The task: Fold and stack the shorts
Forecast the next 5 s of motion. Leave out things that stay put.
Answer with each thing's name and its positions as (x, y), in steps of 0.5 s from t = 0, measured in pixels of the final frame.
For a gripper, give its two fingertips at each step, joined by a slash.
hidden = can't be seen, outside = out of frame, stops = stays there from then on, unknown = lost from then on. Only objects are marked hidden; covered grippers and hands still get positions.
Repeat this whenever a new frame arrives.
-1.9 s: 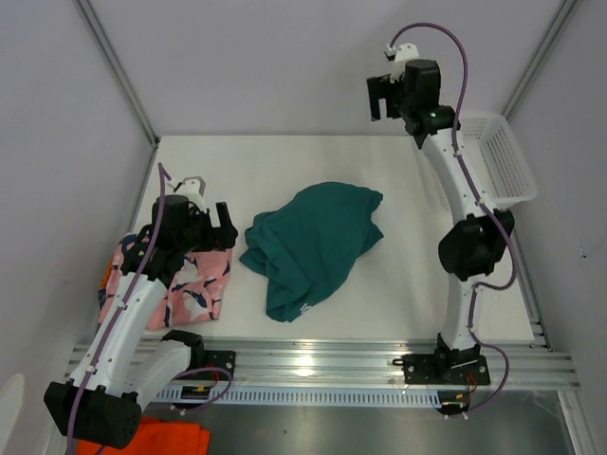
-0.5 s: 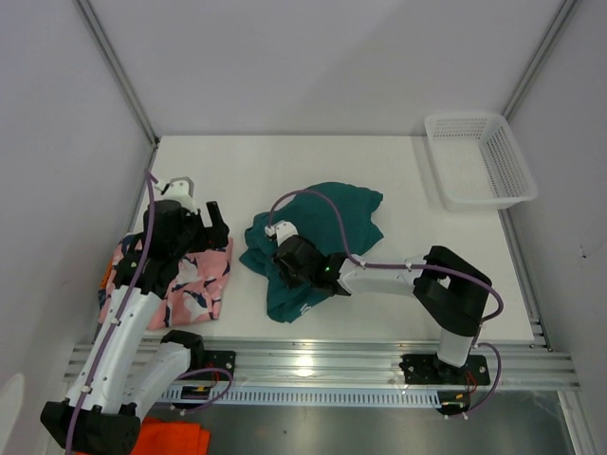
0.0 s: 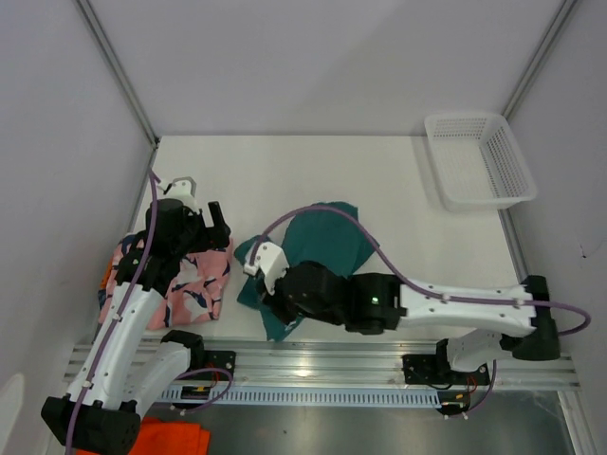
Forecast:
teal shorts: (307, 263) (345, 297) (365, 331) (366, 330) (368, 329) (372, 331) (376, 332) (376, 332) (365, 326) (306, 235) (276, 242)
robot's left gripper: (194, 233)/(228, 229) (195, 233)/(228, 229) (196, 233)/(230, 230) (204, 235)/(236, 233) (256, 272)/(281, 269) (287, 290)/(309, 281) (307, 293)/(326, 282) (314, 298)/(323, 291) (341, 252)/(341, 252) (271, 174)/(271, 174) (263, 179)/(263, 179)
robot's right gripper: (260, 297)/(260, 297) (390, 205)/(406, 203) (348, 263)/(373, 249) (328, 311)/(354, 292) (350, 308)/(350, 308) (356, 317)/(356, 317) (356, 317)/(356, 317) (355, 316)/(355, 316) (348, 311)/(348, 311) (335, 329)/(341, 323) (343, 288)/(366, 280)

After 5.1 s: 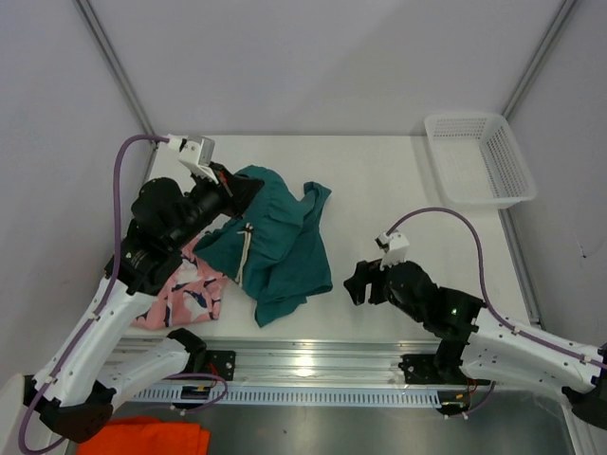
teal shorts: (273, 244) (280, 266) (281, 271) (297, 247) (314, 222) (324, 206) (324, 206) (327, 203) (331, 209) (325, 215) (316, 218)
robot's left gripper: (262, 180)/(262, 180) (248, 197)/(248, 197) (250, 202)/(250, 202) (250, 176)/(253, 175) (237, 195)/(266, 184) (247, 260)/(273, 252) (261, 263)/(283, 256) (277, 250)/(277, 250) (262, 237)/(262, 237) (240, 228)/(240, 228) (234, 227)/(234, 227)
robot's right gripper: (345, 283)/(368, 276) (342, 251)/(363, 250) (332, 227)/(338, 228) (365, 163)/(373, 166) (347, 220)/(368, 220) (352, 267)/(366, 266) (351, 264)/(359, 263) (356, 256)/(356, 256) (406, 259)/(406, 259) (414, 262)/(426, 268) (390, 257)/(400, 259)

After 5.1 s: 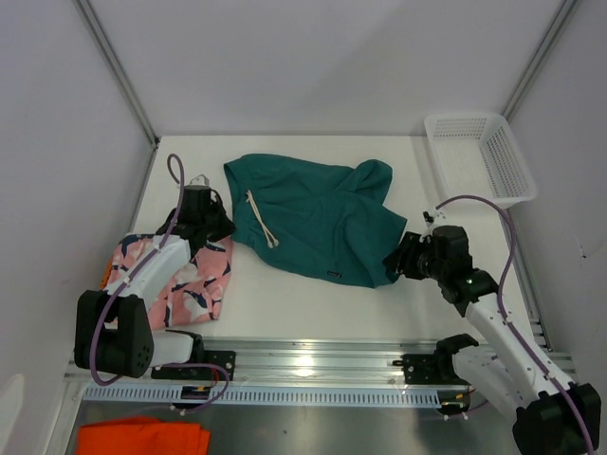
teal shorts: (315, 218) (315, 218) (315, 217) (317, 217) (322, 216) (326, 217) (330, 216) (335, 213) (338, 211) (329, 213) (320, 215)
robot's left gripper: (234, 227)/(234, 227) (234, 227)/(234, 227) (230, 244)/(245, 236) (236, 263)/(254, 250) (254, 270)/(270, 254) (262, 268)/(270, 251) (249, 265)/(254, 248) (258, 253)/(263, 234) (261, 254)/(270, 231) (270, 237)/(270, 237) (245, 230)/(245, 230)
robot's right gripper: (384, 261)/(395, 263) (373, 278)/(378, 278) (402, 259)/(402, 259) (409, 261)/(409, 261) (431, 259)/(431, 259) (433, 261)/(433, 261) (432, 257)/(432, 257) (431, 256)/(431, 256) (431, 256)/(431, 256) (430, 255)/(430, 255) (423, 254)/(423, 254)

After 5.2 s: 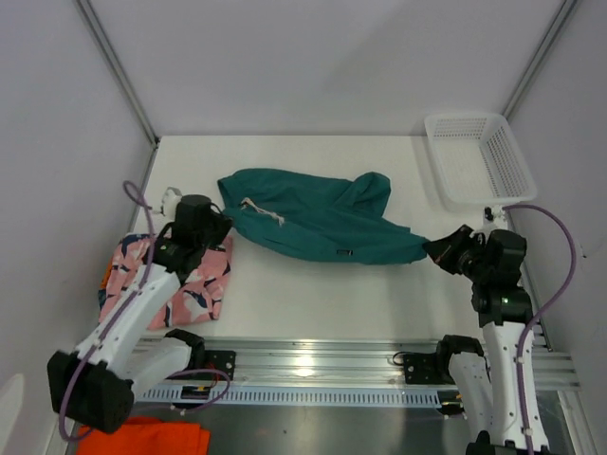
teal shorts: (317, 216) (279, 230) (275, 290) (301, 244) (311, 158) (310, 198) (308, 238) (307, 270) (310, 241) (317, 208) (317, 208)
robot's left gripper: (231, 219)/(231, 219) (133, 162)/(133, 162) (86, 179)/(86, 179) (228, 161)/(228, 161) (216, 49)/(216, 49) (128, 147)/(128, 147) (151, 130)/(151, 130) (235, 189)/(235, 189) (260, 138)/(260, 138) (238, 139)/(254, 115) (221, 210)/(240, 187)
robot's right gripper: (425, 245)/(425, 245) (453, 221)/(453, 221) (494, 256)/(494, 256) (435, 189)/(435, 189) (470, 94)/(470, 94) (506, 221)/(506, 221) (480, 189)/(480, 189) (432, 227)/(432, 227) (432, 162)/(432, 162) (395, 150)/(416, 161) (336, 264)/(356, 257)

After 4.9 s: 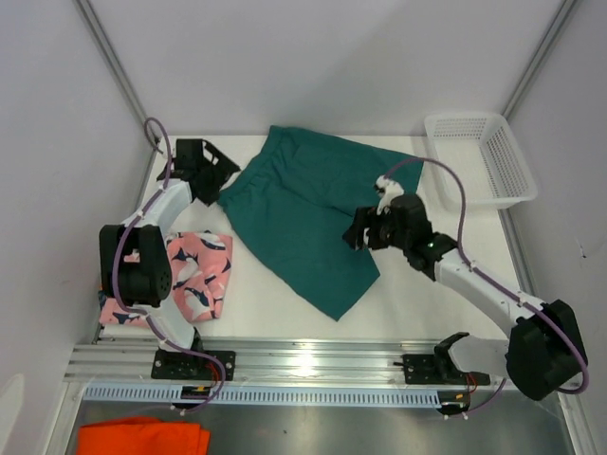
teal shorts: (317, 208) (317, 208) (317, 208) (317, 208) (318, 208) (318, 209) (322, 214) (319, 233) (310, 235) (310, 220) (313, 211)
robot's left gripper: (222, 194)/(239, 171) (223, 221)/(242, 200) (221, 226)/(237, 207) (219, 222)/(232, 207) (223, 217)/(235, 199) (221, 214)/(230, 198) (226, 205)/(226, 205) (216, 228)/(216, 228) (205, 193)/(205, 193) (221, 178)/(221, 178) (222, 165)/(222, 165)
robot's right gripper: (344, 237)/(365, 233) (328, 305)/(343, 293) (332, 321)/(343, 308) (333, 310)/(333, 310) (336, 310)/(336, 310) (336, 311)/(336, 311) (334, 315)/(334, 315) (315, 353)/(315, 353) (347, 287)/(347, 287) (387, 237)/(387, 237) (379, 209)/(379, 209)

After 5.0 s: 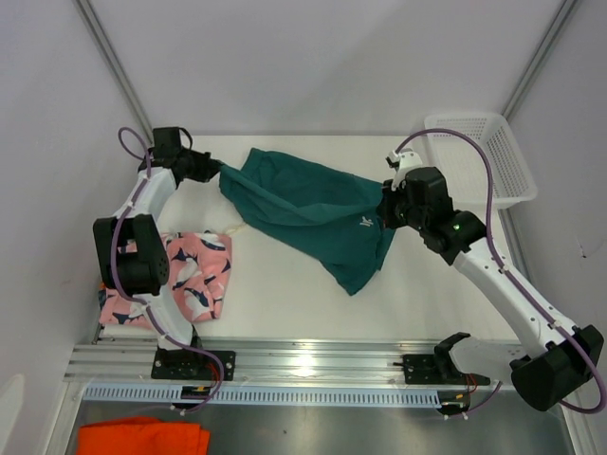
teal shorts: (313, 210) (311, 213) (310, 216) (309, 211) (309, 200) (308, 189) (312, 184) (313, 216) (309, 233) (311, 224) (313, 215)
robot's left gripper: (222, 166)/(222, 166) (209, 160)/(209, 160) (202, 172)/(202, 172) (201, 176)/(201, 176) (201, 162)/(201, 162) (209, 141)/(209, 141) (209, 163)/(209, 163) (204, 192)/(204, 192) (207, 196)/(207, 196) (210, 179)/(210, 179) (215, 168)/(215, 168)
robot's right gripper: (379, 209)/(379, 209) (373, 220)/(373, 220) (364, 248)/(364, 248) (379, 202)/(379, 202) (380, 177)/(380, 177) (378, 167)/(378, 167) (382, 175)/(382, 175) (394, 229)/(394, 229) (382, 212)/(382, 212) (392, 200)/(392, 200) (386, 203)/(386, 203)

